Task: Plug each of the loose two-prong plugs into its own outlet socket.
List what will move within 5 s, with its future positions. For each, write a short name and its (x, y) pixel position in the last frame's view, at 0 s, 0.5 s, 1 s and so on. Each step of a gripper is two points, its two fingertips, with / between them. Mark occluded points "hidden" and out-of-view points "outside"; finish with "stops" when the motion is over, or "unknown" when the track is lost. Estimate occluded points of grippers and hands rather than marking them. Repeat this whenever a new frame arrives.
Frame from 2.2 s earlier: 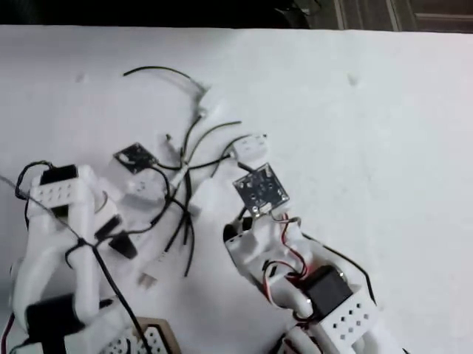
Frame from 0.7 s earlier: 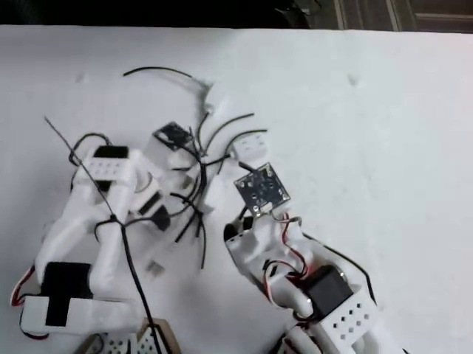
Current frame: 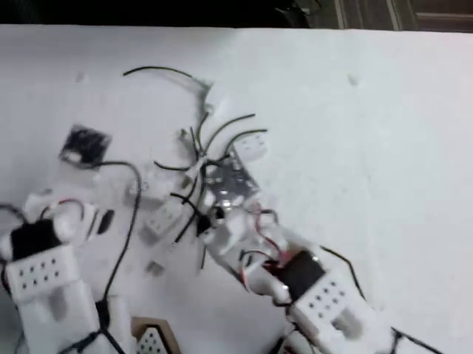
left gripper: (87, 201)/(103, 206) (77, 217)/(91, 220) (75, 222)/(89, 225) (77, 223)/(90, 226) (77, 223)/(90, 226) (77, 223)/(90, 226) (77, 223)/(90, 226) (77, 223)/(90, 226) (77, 223)/(90, 226) (79, 222)/(93, 225) (82, 221)/(96, 225)
right gripper: (202, 201)/(219, 192) (162, 201)/(177, 189) (148, 199)/(162, 187) (145, 198)/(158, 186) (143, 200)/(156, 188) (143, 197)/(156, 185) (143, 197)/(155, 186) (143, 199)/(154, 189) (138, 198)/(145, 190) (146, 200)/(153, 193) (155, 203)/(162, 196)

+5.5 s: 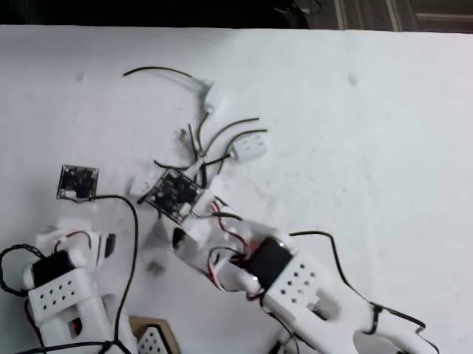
white outlet socket with black cord: (148, 187) hidden hidden hidden hidden hidden (157, 161) (145, 144) (130, 137) (133, 115) (140, 88)
white two-prong plug with black cord: (191, 172) (191, 172) (191, 172) (191, 172) (190, 170) (188, 168) (180, 153) (171, 150) (171, 153) stops
white two-prong plug with black cord: hidden hidden hidden hidden hidden (159, 192) (153, 171) (141, 158) (127, 155) hidden hidden
left gripper: (84, 220)/(99, 224) (106, 212)/(125, 220) (128, 205)/(151, 216) (149, 198)/(177, 212) (153, 190)/(173, 204) (156, 183)/(168, 196) (150, 160)/(162, 171) (137, 144)/(152, 155) (122, 138)/(137, 150) (123, 119)/(138, 129) (129, 96)/(143, 105)
right gripper: (164, 206)/(171, 199) (186, 204)/(194, 197) (207, 201)/(216, 194) (229, 198)/(238, 192) stops

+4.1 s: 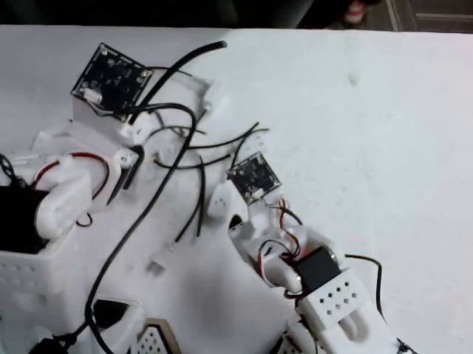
white outlet socket with black cord: (127, 136) (135, 109) (142, 83) (164, 87) (188, 107) stops
white two-prong plug with black cord: (124, 155) hidden hidden hidden (200, 122) stops
left gripper: (118, 137)/(135, 149) (124, 114)/(139, 124) (131, 92)/(144, 100) (151, 92)/(168, 101) (171, 107)/(194, 120) (156, 118)/(179, 138) (143, 131)/(166, 154) (134, 145)/(155, 166) (124, 155)/(143, 174) (109, 148)/(127, 166) (97, 141)/(113, 159)

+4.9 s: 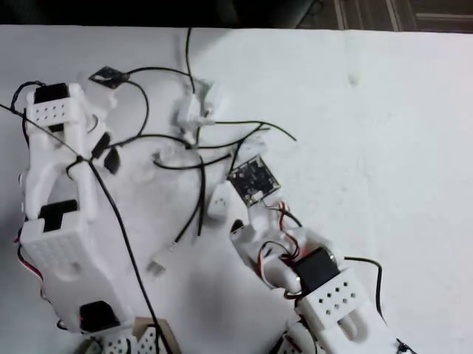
left gripper: (98, 142)/(114, 159) (95, 141)/(110, 157) (92, 141)/(105, 155) (94, 143)/(106, 157) (113, 158)/(127, 174) (131, 174)/(149, 191) (142, 186)/(161, 205) (125, 185)/(143, 204) (138, 190)/(157, 208) (139, 190)/(158, 208) (122, 181)/(140, 201)
right gripper: (231, 200)/(240, 194) (231, 200)/(240, 194) (231, 200)/(240, 194) (232, 199)/(241, 194) (238, 197)/(247, 192) (243, 195)/(253, 190) (247, 193)/(257, 188) stops

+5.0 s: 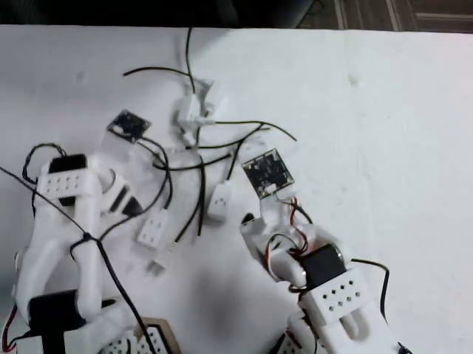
left gripper: (122, 181)/(140, 201) (105, 192)/(124, 206) (89, 202)/(107, 211) (72, 212)/(90, 217) (74, 224)/(96, 226) (71, 226)/(92, 227) stops
right gripper: (247, 193)/(257, 188) (231, 199)/(242, 193) (214, 204)/(227, 198) (198, 209)/(211, 204) (173, 218)/(186, 212) (167, 221)/(180, 215) (167, 222)/(180, 216) (172, 228)/(186, 222) (170, 229)/(183, 223) (166, 226)/(179, 220) (172, 229)/(184, 224)

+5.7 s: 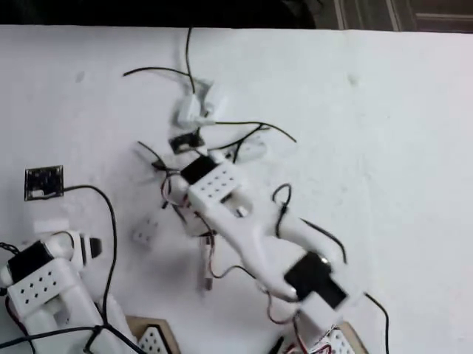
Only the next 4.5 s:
right gripper: (197, 227)/(207, 221) (208, 226)/(219, 220) (188, 254)/(201, 248) (185, 254)/(200, 248) (176, 263)/(194, 255) (176, 263)/(193, 255) (179, 263)/(191, 256) (186, 250)/(195, 244) (209, 227)/(218, 222) (212, 229)/(222, 224)

